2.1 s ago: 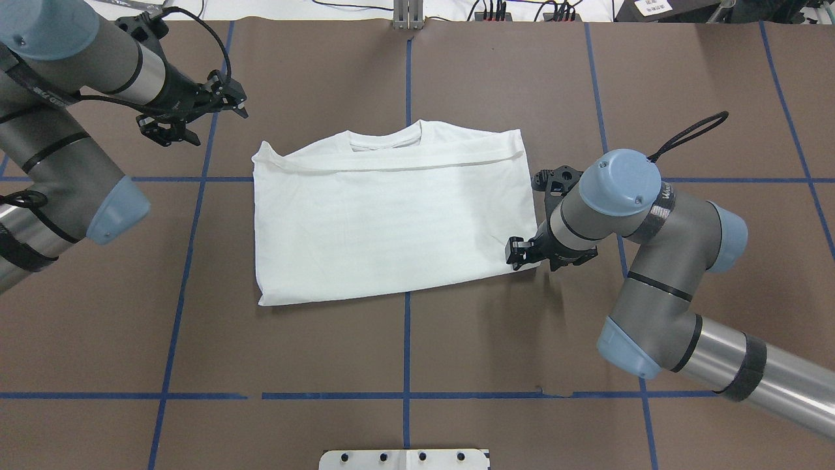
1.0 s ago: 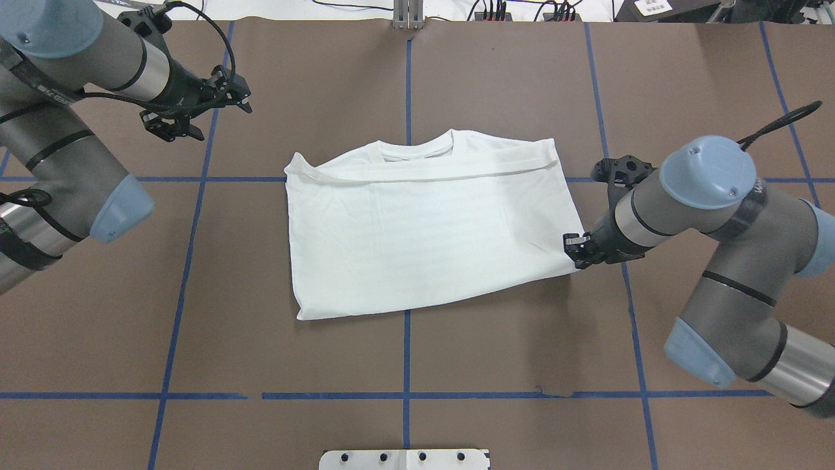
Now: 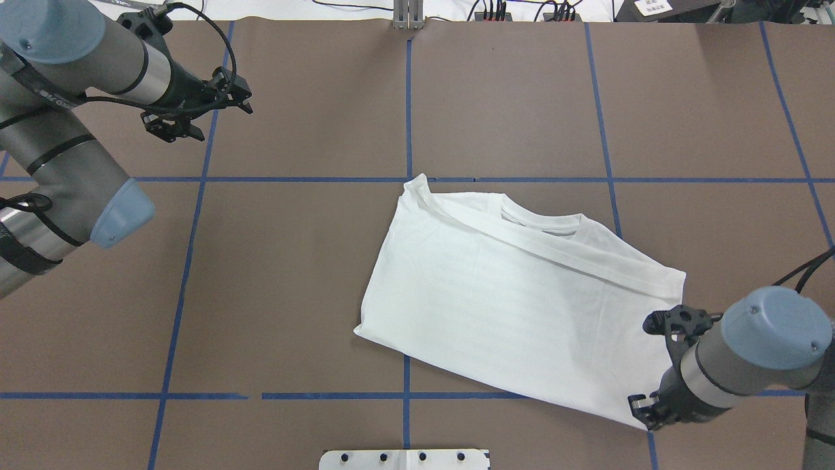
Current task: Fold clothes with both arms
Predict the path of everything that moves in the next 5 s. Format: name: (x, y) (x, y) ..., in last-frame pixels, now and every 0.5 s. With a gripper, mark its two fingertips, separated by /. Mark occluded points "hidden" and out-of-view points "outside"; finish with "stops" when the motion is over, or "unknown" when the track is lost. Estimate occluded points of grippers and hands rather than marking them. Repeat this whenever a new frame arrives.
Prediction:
white T-shirt: (517, 300) (539, 340) (548, 355) (548, 355) (548, 355) (548, 355) (548, 355) (548, 355) (548, 355) (548, 355) (542, 347)
robot's left gripper: (204, 134)/(248, 110) (206, 137)/(250, 113) (213, 142)/(258, 120) (243, 169)/(288, 147) (313, 244)/(355, 216) (362, 323)/(405, 293) (367, 355)/(408, 327) (369, 359)/(406, 334) (379, 355)/(404, 338) (391, 344)/(393, 343) (385, 312)/(386, 312)
robot's right gripper: (649, 418)/(650, 418) outside outside (528, 361)/(583, 376) (559, 249)/(611, 266) (569, 232)/(621, 247) stops

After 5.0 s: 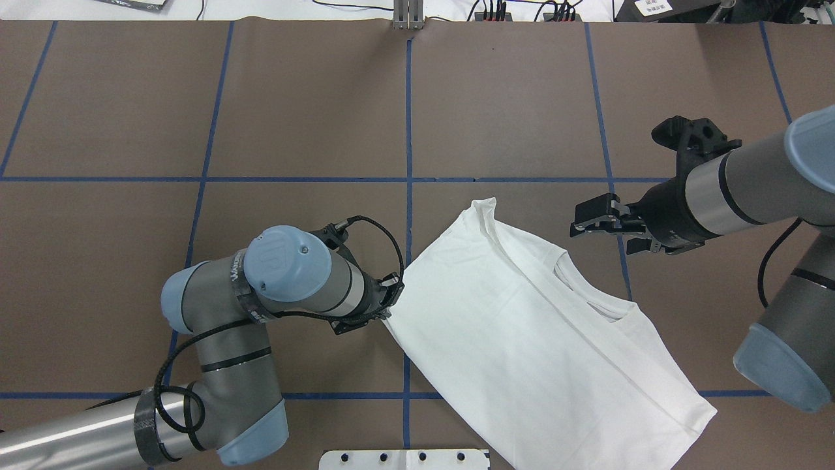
white T-shirt: (543, 347) (503, 324) (467, 278) (432, 230) (419, 206) stops
robot's left gripper: (385, 313)/(386, 313) (363, 248)/(364, 248) (345, 167)/(345, 166) (341, 99)/(342, 98) (358, 72)/(358, 72) (339, 68)/(370, 56) (301, 80)/(342, 65) (254, 104)/(300, 92) (216, 130)/(265, 118) (210, 143)/(258, 131) (208, 147)/(256, 136)
robot's right gripper: (573, 232)/(625, 248) (572, 233)/(623, 248) (569, 232)/(621, 247) (569, 232)/(620, 247) (565, 227)/(616, 242) (558, 219)/(609, 233) (536, 218)/(588, 228) (515, 228)/(569, 227) (490, 268)/(541, 256) (457, 302)/(506, 286) (437, 308)/(484, 291)

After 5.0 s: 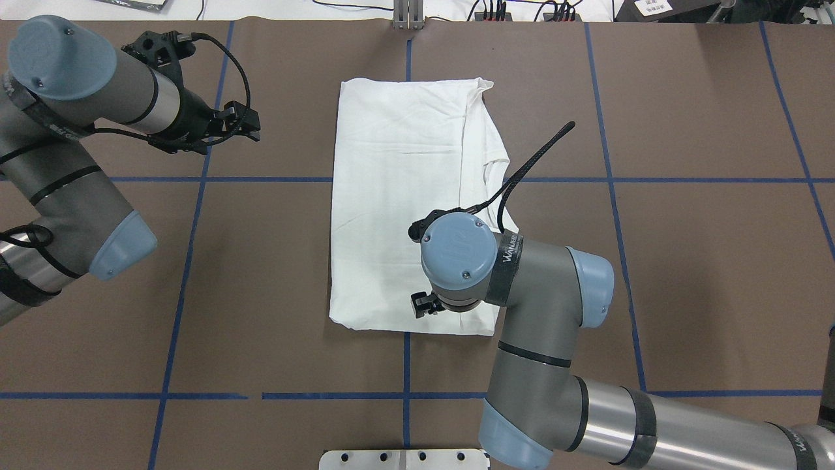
robot's left gripper: (208, 147)/(256, 136) (213, 149)/(261, 138) (216, 152)/(264, 140) (219, 153)/(267, 141) (223, 157)/(270, 145) (233, 162)/(280, 150) (246, 166)/(293, 153) stops
robot's right gripper: (437, 308)/(485, 291) (442, 309)/(489, 292) (451, 311)/(497, 295) (459, 313)/(505, 297) (465, 313)/(511, 296) (482, 302)/(528, 287) (518, 297)/(565, 280) (511, 272)/(560, 257) (470, 228)/(517, 213) (464, 217)/(508, 203) (473, 222)/(517, 207)

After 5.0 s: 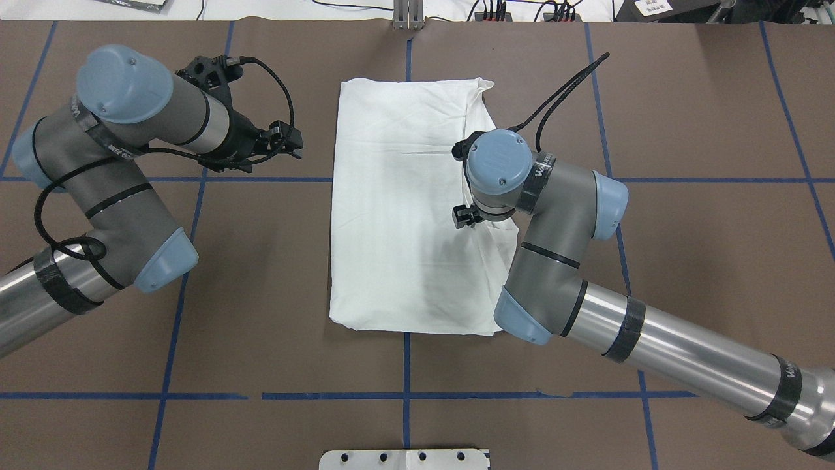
robot's left gripper: (252, 166)/(298, 153) (254, 166)/(300, 154) (259, 166)/(304, 154) (273, 188)/(318, 172) (310, 268)/(354, 244) (327, 319)/(368, 295) (333, 320)/(366, 301) (353, 311)/(355, 309) stops
robot's right gripper: (473, 222)/(516, 207) (493, 215)/(537, 200) (544, 198)/(587, 180) (530, 196)/(576, 180) (523, 212)/(572, 202) (519, 220)/(569, 213) (518, 220)/(569, 213) (517, 222)/(568, 215) (496, 249)/(548, 252) (486, 278)/(536, 293) (480, 310)/(528, 330)

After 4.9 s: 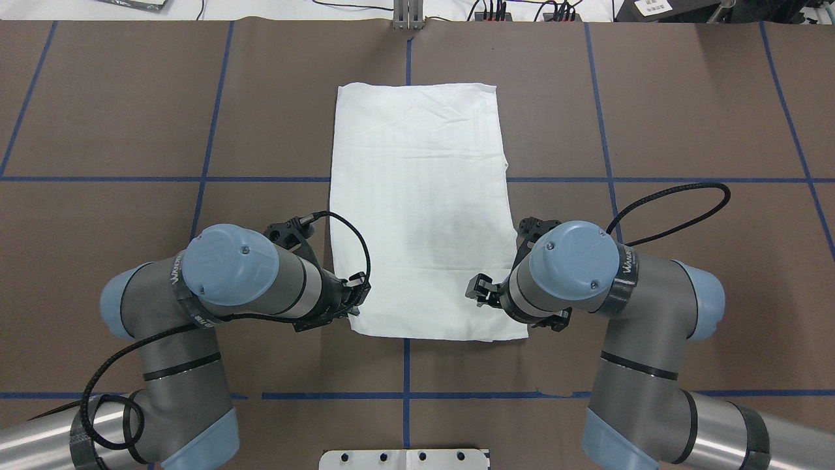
robot's right gripper: (482, 302)/(531, 320) (475, 326)/(522, 348) (480, 330)/(527, 353) (482, 338)/(529, 360) (480, 336)/(526, 358) (482, 320)/(527, 344) (480, 324)/(526, 347) stops

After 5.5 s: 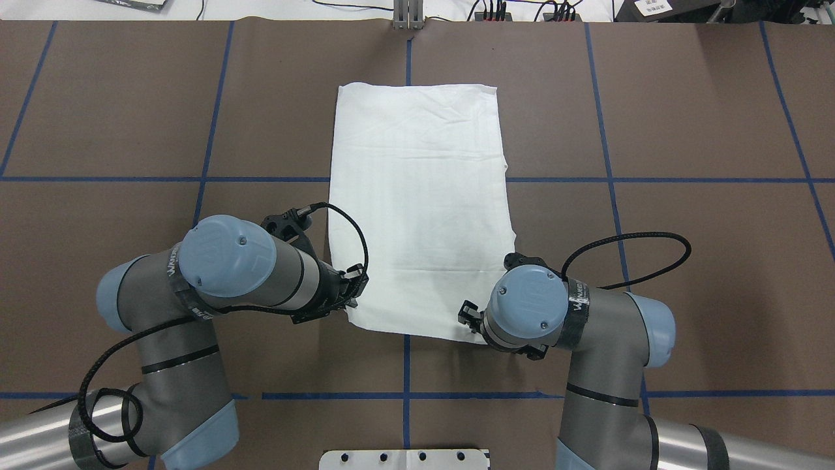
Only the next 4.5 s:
white T-shirt: (421, 215) (421, 215) (420, 215) (420, 216) (415, 223) (410, 246) (404, 279) (399, 257) (394, 229) (388, 208)
robot's left gripper: (350, 302)/(352, 301) (350, 302)/(352, 301) (351, 302)/(353, 301) (352, 302)/(353, 300) (349, 310)/(351, 309) (346, 361)/(349, 360) (337, 377)/(340, 375) (326, 269)/(329, 267) (327, 184)/(328, 183) (329, 145)/(331, 144)
robot's right gripper: (478, 328)/(514, 347) (480, 325)/(506, 338) (489, 328)/(493, 330) (488, 327)/(490, 328) (487, 330)/(489, 331) (494, 375)/(496, 376) (486, 385)/(488, 386) (480, 301)/(481, 302) (463, 198)/(464, 199) (451, 156)/(453, 157)

